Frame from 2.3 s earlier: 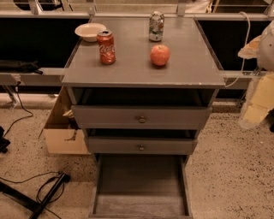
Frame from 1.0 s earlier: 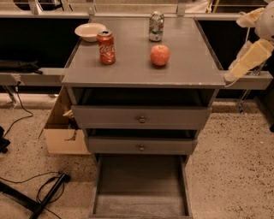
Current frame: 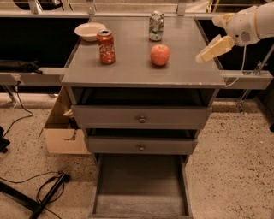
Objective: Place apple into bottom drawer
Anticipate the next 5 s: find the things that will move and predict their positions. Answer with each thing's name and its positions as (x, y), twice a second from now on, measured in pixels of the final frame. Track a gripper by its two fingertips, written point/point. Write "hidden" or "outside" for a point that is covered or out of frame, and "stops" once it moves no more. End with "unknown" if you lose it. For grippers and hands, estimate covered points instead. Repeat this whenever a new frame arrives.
red apple: (160, 55) (160, 55) (160, 55) (160, 55) (159, 54) (157, 52) (163, 45) (175, 36) (178, 44) (176, 58) (175, 72)
robot gripper with yellow fingers: (198, 59)/(213, 20) (183, 58)/(199, 24) (167, 56)/(184, 29) (157, 59)/(172, 37) (149, 62)/(158, 45) (147, 59)/(154, 44) (153, 51)/(160, 37) (162, 46)/(172, 26) (166, 58)/(176, 30) (164, 71)/(174, 44) (163, 83)/(172, 59)

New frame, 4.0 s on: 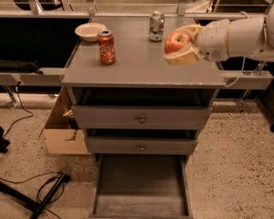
red apple: (178, 44) (176, 58) (175, 72) (170, 95) (160, 133) (160, 143) (158, 150) (157, 161) (156, 171) (153, 175) (151, 181)
robot gripper with yellow fingers: (166, 58)/(176, 30) (164, 71)/(174, 44) (163, 83)/(172, 59) (159, 106)/(167, 83) (150, 143)/(156, 121) (150, 153)/(156, 132) (148, 159)/(154, 139) (149, 169)/(154, 151) (149, 178)/(153, 162) (146, 182)/(150, 166) (144, 187)/(148, 172)

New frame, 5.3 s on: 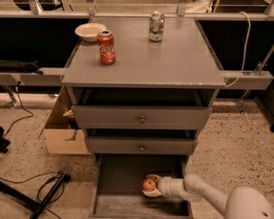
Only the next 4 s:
red apple: (150, 185) (151, 186) (151, 187) (153, 188) (155, 188) (158, 189) (162, 186) (166, 184) (169, 183)
robot gripper with yellow fingers: (143, 191)/(147, 177) (144, 192)/(148, 178) (145, 193)/(149, 179) (146, 196)/(150, 179) (147, 200)/(152, 176) (148, 204)/(154, 174) (154, 205)/(160, 169) (164, 208)/(169, 167) (176, 217)/(176, 173)

